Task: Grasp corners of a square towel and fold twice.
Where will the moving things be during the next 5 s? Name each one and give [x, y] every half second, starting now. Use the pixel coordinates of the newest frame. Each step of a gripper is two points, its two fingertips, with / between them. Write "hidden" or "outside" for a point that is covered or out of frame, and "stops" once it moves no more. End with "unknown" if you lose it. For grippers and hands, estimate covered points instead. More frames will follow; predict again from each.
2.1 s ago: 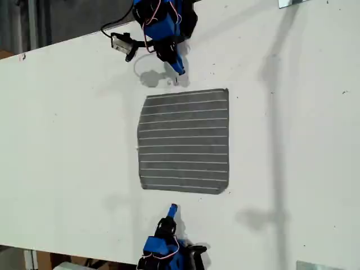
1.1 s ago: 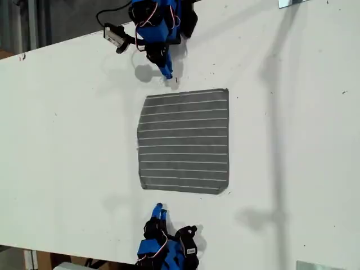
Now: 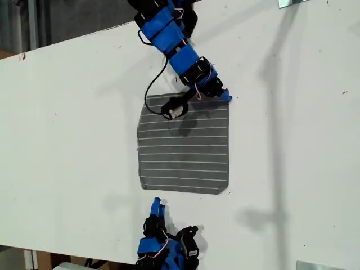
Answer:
gray striped towel: [184, 142] [184, 143] [184, 143] [184, 143] [185, 144] [186, 144] [184, 146] [170, 148] [160, 150] [154, 151] [152, 151]
robot's left gripper: [163, 203]/[161, 199] [165, 203]/[163, 200] [190, 197]/[191, 190] [213, 194]/[215, 186] [224, 190]/[226, 183] [229, 184]/[229, 184] [216, 175]/[216, 175] [178, 186]/[178, 185] [155, 190]/[155, 190] [136, 195]/[136, 195] [152, 194]/[152, 194]
robot's right gripper: [215, 89]/[204, 77] [219, 103]/[218, 102] [219, 105]/[218, 105] [219, 105]/[218, 105] [218, 104]/[218, 104] [217, 102]/[217, 102] [199, 106]/[199, 106] [163, 113]/[163, 113] [136, 116]/[136, 116] [121, 124]/[121, 123] [134, 112]/[134, 112]

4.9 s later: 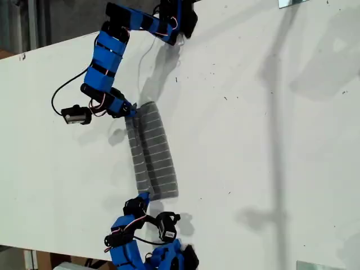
gray striped towel: [152, 151] [156, 150] [156, 150] [157, 150] [158, 150] [158, 150] [158, 150] [159, 150] [159, 150] [150, 128] [141, 103]
robot's left gripper: [149, 195]/[149, 195] [165, 190]/[165, 190] [174, 187]/[174, 187] [170, 193]/[170, 184] [159, 207]/[158, 200] [156, 209]/[154, 203] stops
robot's right gripper: [131, 114]/[131, 113] [148, 112]/[148, 112] [152, 110]/[150, 106] [147, 106]/[142, 94] [141, 101]/[138, 93] [139, 103]/[137, 95] [141, 103]/[138, 95] [142, 105]/[137, 91] [146, 107]/[144, 103] [143, 91]/[143, 90] [125, 65]/[125, 65]

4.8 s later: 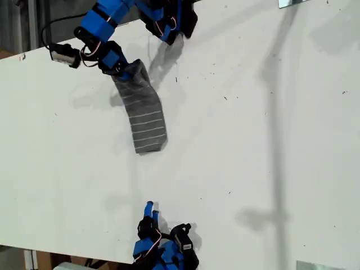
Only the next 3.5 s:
gray striped towel: [142, 107] [139, 95] [142, 111] [143, 118] stops
robot's left gripper: [155, 209]/[153, 203] [155, 209]/[152, 203] [155, 209]/[152, 203] [155, 209]/[153, 203] [155, 209]/[153, 203] [155, 210]/[152, 204] [170, 206]/[168, 200] [177, 207]/[177, 205]
robot's right gripper: [128, 77]/[128, 76] [124, 69]/[125, 69] [128, 110]/[128, 109] [139, 124]/[137, 118] [126, 119]/[122, 106] [134, 83]/[136, 70] [162, 83]/[165, 73] [172, 75]/[175, 68]

